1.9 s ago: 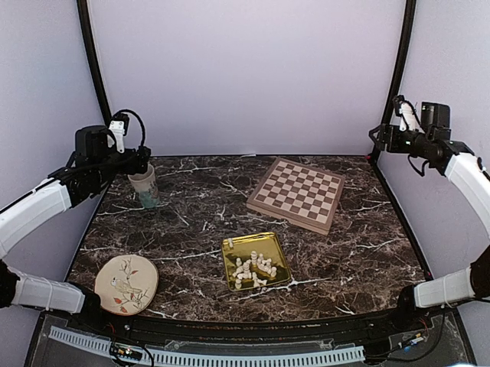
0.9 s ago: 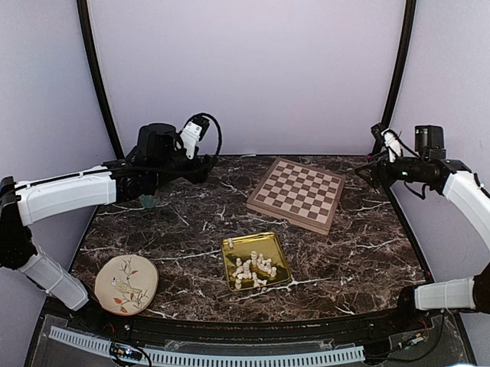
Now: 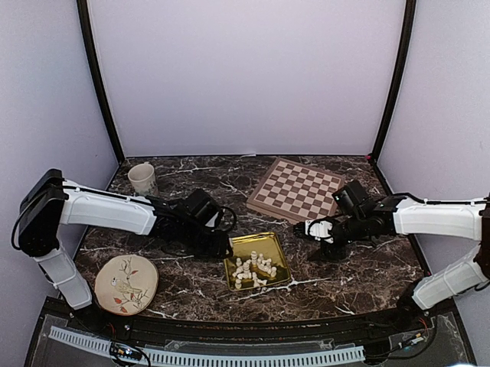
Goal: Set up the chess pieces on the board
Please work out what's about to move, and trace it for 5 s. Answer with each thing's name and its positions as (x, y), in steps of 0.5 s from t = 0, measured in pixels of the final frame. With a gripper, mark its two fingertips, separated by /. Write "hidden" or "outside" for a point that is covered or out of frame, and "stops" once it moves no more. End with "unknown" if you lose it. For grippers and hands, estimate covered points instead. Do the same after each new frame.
gold square tray: (255, 261) (255, 261) (253, 265) (230, 252) (204, 243) (197, 242) stops
wooden chessboard: (297, 194) (297, 194) (297, 194) (297, 194) (297, 194) (297, 194) (297, 194) (297, 194) (297, 194) (298, 196) (299, 213)
tall white chess piece: (253, 257) (253, 257) (253, 261) (221, 251) (191, 244) (184, 242) stops
white pawn: (230, 242) (230, 242) (235, 243) (211, 233) (187, 225) (181, 223) stops
robot's left gripper: (217, 254)/(231, 253) (217, 262)/(227, 261) (223, 258)/(224, 257) (204, 248)/(205, 248) (175, 240)/(176, 240) (159, 240)/(173, 240) (208, 183)/(222, 182) (241, 188)/(258, 187) (250, 194)/(267, 191) (256, 199)/(271, 197) (255, 225)/(271, 226)
robot's right gripper: (309, 260)/(309, 240) (310, 260)/(311, 240) (310, 260)/(311, 240) (310, 260)/(311, 241) (313, 251)/(316, 234) (316, 242)/(319, 226) (338, 189)/(351, 182) (338, 196)/(353, 195) (329, 204)/(344, 207) (329, 205)/(340, 207) (333, 222)/(343, 221)

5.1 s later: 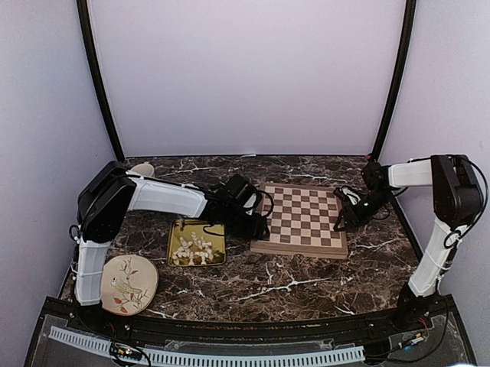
wooden chessboard: (299, 219) (299, 236) (296, 249) stops
robot's left gripper: (253, 235)/(270, 236) (252, 257)/(269, 261) (247, 276)/(266, 283) (230, 241)/(259, 256) (188, 176)/(214, 184) (178, 214)/(192, 219) (175, 238)/(187, 242) (182, 246)/(190, 248) (187, 248)/(191, 250) (190, 245)/(198, 249) (192, 245)/(196, 247)
robot's right gripper: (334, 230)/(343, 228) (338, 247)/(347, 242) (336, 253)/(343, 246) (341, 205)/(348, 198) (334, 203)/(337, 195) (331, 211)/(333, 203) stops

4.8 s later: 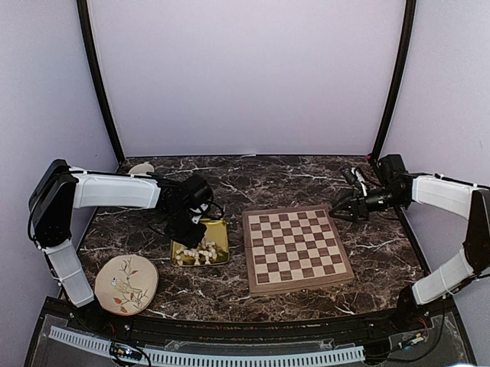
tall white chess piece: hidden (200, 242) (216, 244) (247, 251) hidden hidden hidden hidden (299, 270) stops
robot's left gripper: (192, 244)/(196, 246) (193, 244)/(197, 245) (202, 242)/(206, 243) (248, 245)/(251, 248) (284, 263)/(286, 267) (290, 269)/(292, 272) (296, 267)/(298, 271) (295, 266)/(301, 275) (274, 252)/(281, 265) (242, 217)/(253, 222) (239, 207)/(250, 212)
robot's right gripper: (330, 214)/(333, 206) (330, 213)/(333, 206) (330, 214)/(333, 207) (330, 214)/(333, 207) (330, 214)/(334, 207) (330, 214)/(334, 207) (331, 213)/(334, 206) (330, 213)/(334, 206) (334, 216)/(337, 206) (318, 260)/(317, 249) (308, 270)/(307, 267)

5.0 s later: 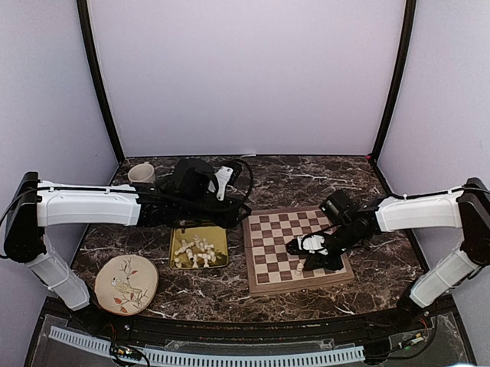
robot's left gripper: (239, 208)/(250, 212) (239, 210)/(250, 215) (230, 215)/(245, 221) (186, 208)/(216, 218) (167, 212)/(185, 213) (176, 228)/(185, 229) (176, 229)/(184, 229) (177, 226)/(186, 226) (181, 226)/(187, 226) (184, 222)/(187, 222) (223, 209)/(224, 208)
robot's right gripper: (307, 269)/(306, 267) (300, 270)/(300, 269) (307, 256)/(307, 255) (329, 225)/(330, 220) (332, 226)/(334, 220) (332, 228)/(334, 221) (331, 229)/(333, 223) (331, 231)/(333, 224) (331, 231)/(332, 224) (330, 232)/(332, 225) (316, 193)/(315, 177)

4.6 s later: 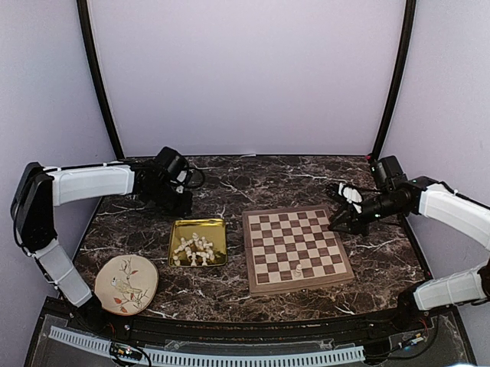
white pawn: hidden hidden (261, 220) hidden hidden (279, 203) (280, 207) (282, 209) hidden hidden hidden
robot's left gripper: (187, 213)/(190, 214) (234, 218)/(235, 218) (258, 225)/(259, 224) (262, 228)/(263, 226) (262, 231)/(263, 229) (255, 221)/(259, 225) (270, 200)/(275, 212) (275, 200)/(279, 209) (280, 204)/(281, 208) (276, 205)/(278, 208) (271, 232)/(272, 235)
robot's right gripper: (329, 228)/(331, 220) (309, 198)/(307, 181) (281, 230)/(274, 211) (268, 236)/(262, 218) (265, 230)/(263, 224) (280, 209)/(279, 204) (281, 212)/(280, 208) (282, 217)/(280, 213) (281, 216)/(280, 211) (303, 231)/(301, 217) (326, 228)/(330, 216)

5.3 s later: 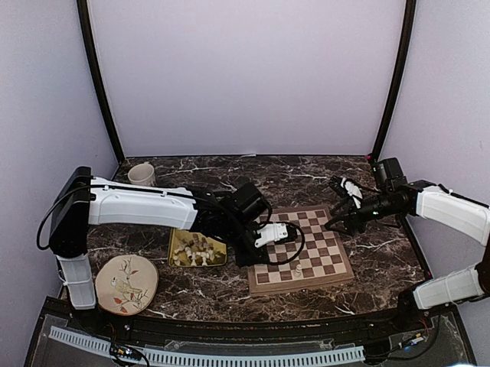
robot's left gripper: (266, 258)/(267, 261) (266, 260)/(267, 264) (265, 264)/(266, 267) (263, 263)/(265, 270) (263, 261)/(265, 271) (248, 208)/(266, 238) (176, 198)/(205, 209) (166, 237)/(179, 241) (170, 254)/(180, 257) (175, 260)/(179, 261) (188, 252)/(191, 253)

